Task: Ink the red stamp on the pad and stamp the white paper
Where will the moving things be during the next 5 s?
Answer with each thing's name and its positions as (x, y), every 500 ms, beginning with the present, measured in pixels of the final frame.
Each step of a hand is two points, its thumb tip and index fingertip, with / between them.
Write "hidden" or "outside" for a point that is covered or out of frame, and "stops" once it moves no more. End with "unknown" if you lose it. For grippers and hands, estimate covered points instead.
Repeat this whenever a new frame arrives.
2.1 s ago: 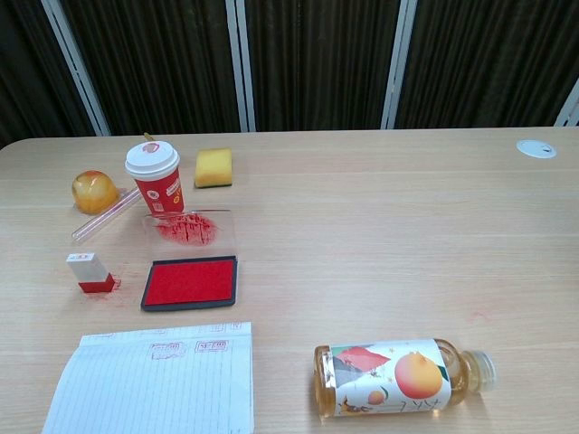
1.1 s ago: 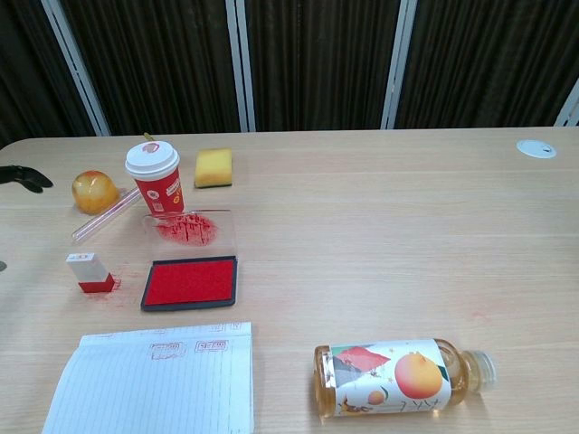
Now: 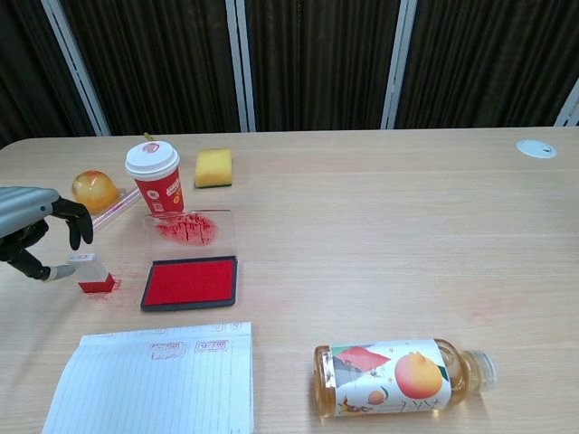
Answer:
white and red stamp: (90, 273) (90, 273) (90, 272) (107, 258) (137, 254) (168, 264) (170, 269) (168, 270) (166, 267) (147, 277) (105, 315)
grey and black robot hand: (74, 269)/(75, 249) (87, 271)/(82, 256) (88, 269)/(81, 259) (104, 254)/(96, 242) (135, 250)/(127, 237) (170, 259)/(159, 247) (175, 266)/(163, 253) (174, 269)/(161, 255) (170, 266)/(159, 252) (148, 276)/(139, 259) (104, 315)/(99, 295)

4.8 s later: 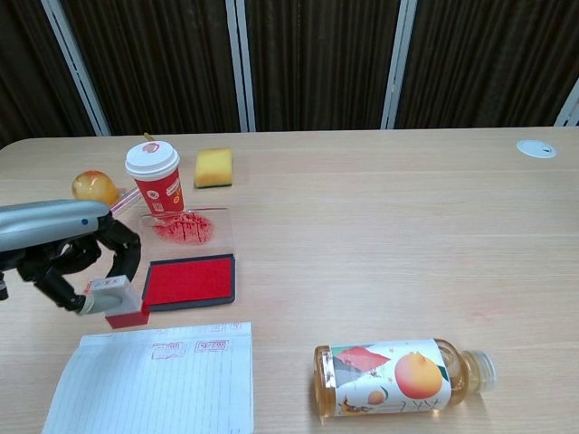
white and red stamp: (120, 302) (83, 335) (91, 337) (95, 346) (96, 350) (96, 349) (95, 350) (90, 338) (67, 277) (46, 269) (51, 280)
grey and black robot hand: (119, 301)/(114, 281) (81, 336)/(77, 316) (90, 337)/(86, 318) (94, 346)/(90, 327) (95, 352)/(90, 332) (96, 352)/(90, 332) (95, 354)/(89, 332) (89, 341)/(84, 319) (65, 279)/(60, 257) (46, 269)/(37, 250) (51, 280)/(42, 262)

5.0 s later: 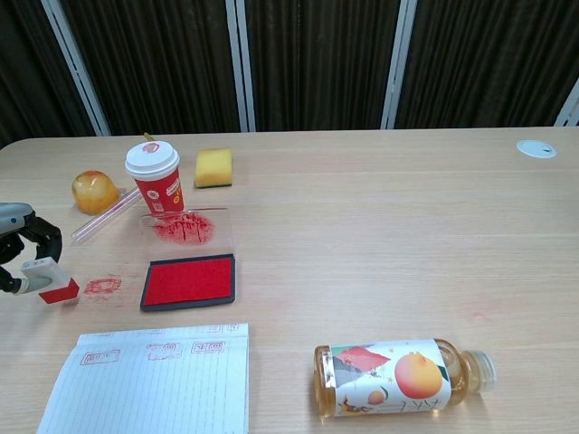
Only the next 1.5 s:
white and red stamp: (51, 280) (54, 284) (58, 285) (63, 286)
robot's left hand: (52, 268) (57, 275) (58, 280) (20, 177)

